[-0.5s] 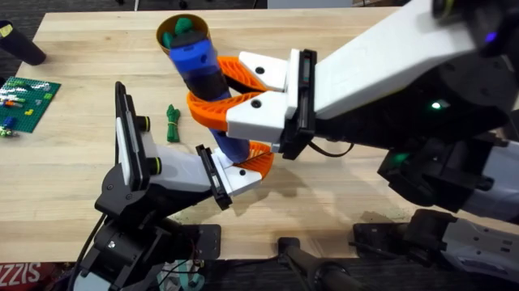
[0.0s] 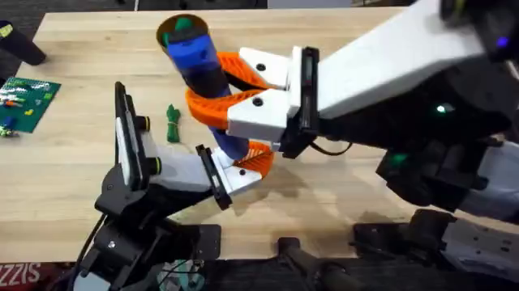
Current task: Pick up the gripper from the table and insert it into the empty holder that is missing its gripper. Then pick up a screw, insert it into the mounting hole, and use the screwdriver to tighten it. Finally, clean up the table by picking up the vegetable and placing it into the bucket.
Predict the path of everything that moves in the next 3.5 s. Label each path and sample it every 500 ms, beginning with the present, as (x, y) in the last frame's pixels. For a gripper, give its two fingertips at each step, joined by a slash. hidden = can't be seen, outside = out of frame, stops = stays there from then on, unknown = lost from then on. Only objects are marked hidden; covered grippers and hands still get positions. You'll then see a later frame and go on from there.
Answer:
blue and black electric screwdriver: (210, 92) (211, 87) (212, 81) (213, 75) (213, 78) (214, 81) stops
right gripper: (187, 95)/(195, 62) (189, 90)/(199, 55) (190, 85)/(202, 48) (193, 80)/(205, 44) (193, 82)/(205, 46) (193, 84)/(204, 49) stops

